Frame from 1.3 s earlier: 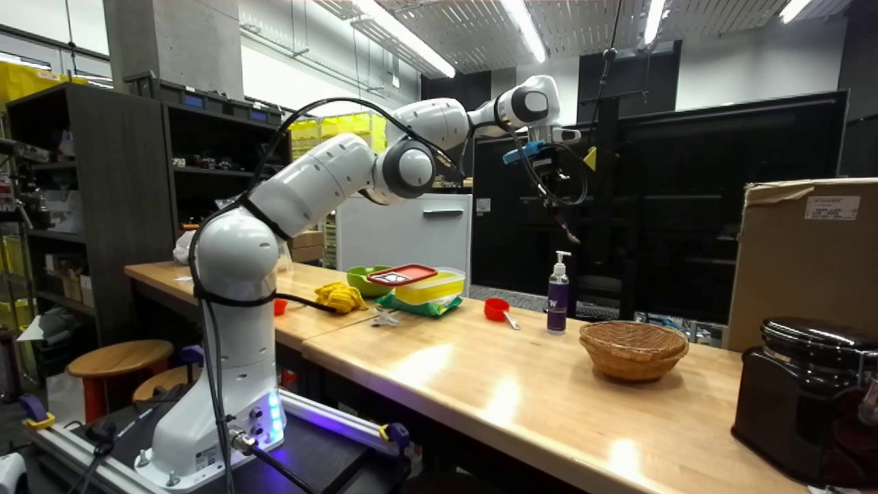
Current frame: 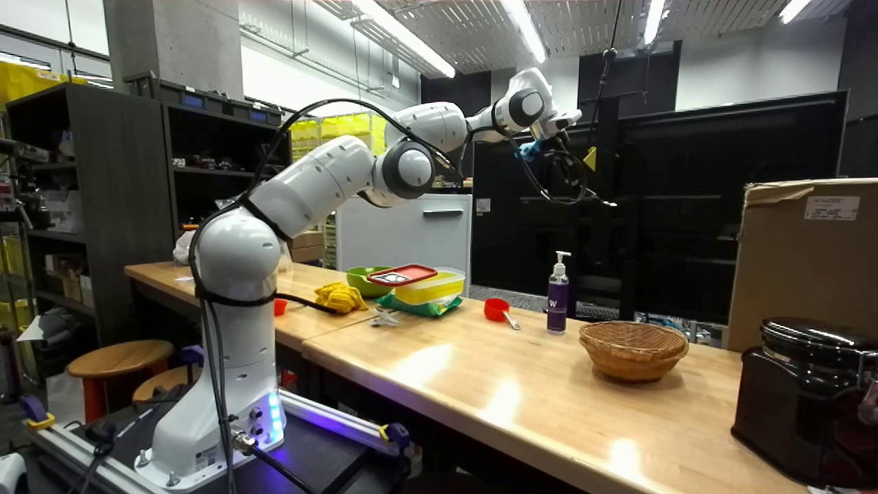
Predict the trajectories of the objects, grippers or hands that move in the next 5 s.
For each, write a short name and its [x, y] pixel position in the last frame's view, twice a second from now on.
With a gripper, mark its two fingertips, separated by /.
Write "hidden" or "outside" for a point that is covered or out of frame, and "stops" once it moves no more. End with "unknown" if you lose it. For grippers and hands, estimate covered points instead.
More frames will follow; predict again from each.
metal spoon: [597, 198] [580, 209] [563, 220] [548, 230] [540, 235] [540, 237] [540, 237] [547, 233] [559, 223] [572, 215] [557, 226]
gripper: [578, 190]/[577, 190] [566, 203]/[565, 203] [545, 215]/[546, 215] [531, 222]/[532, 222] [522, 227]/[523, 227] [523, 228]/[524, 228] [523, 228]/[524, 228] [523, 228]/[524, 228] [541, 217]/[542, 216] [559, 208]/[561, 206] [545, 220]/[548, 218]

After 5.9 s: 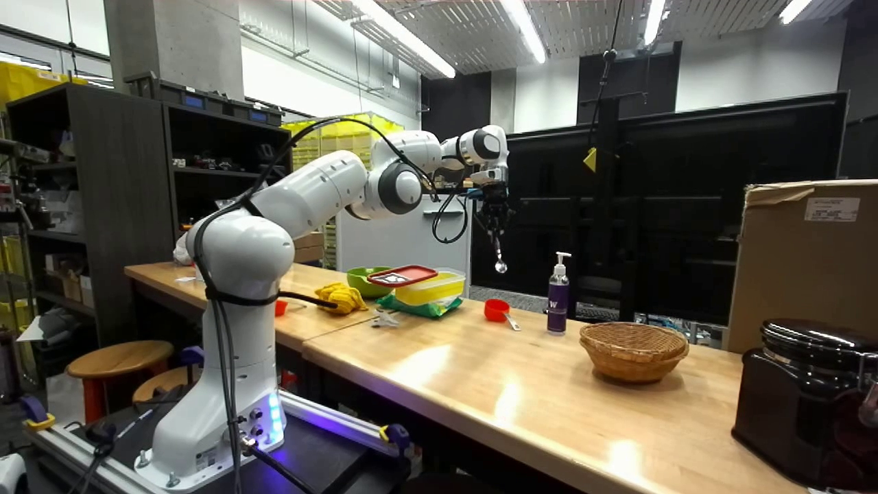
metal spoon: [498, 252] [496, 262] [494, 272] [494, 282] [497, 293] [502, 303] [509, 309] stops
gripper: [495, 241]/[498, 241] [486, 248]/[490, 248] [493, 257]/[496, 258] [497, 272]/[500, 272] [503, 283]/[506, 284] [502, 295]/[506, 296] [508, 311]/[511, 313] [509, 313]/[512, 316] [509, 313]/[512, 316] [509, 313]/[512, 316] [510, 309]/[525, 316]

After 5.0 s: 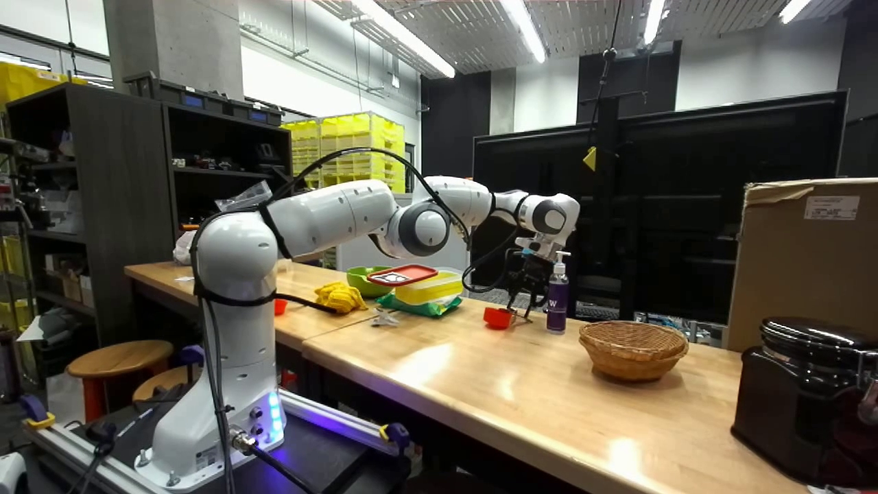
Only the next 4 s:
gripper: [510, 309]/[525, 316] [521, 300]/[551, 308] [531, 281]/[562, 284] [542, 253]/[574, 253] [524, 225]/[554, 225] [487, 206]/[514, 205] [461, 186]/[484, 192] [427, 183]/[444, 193] [422, 187]/[438, 197]

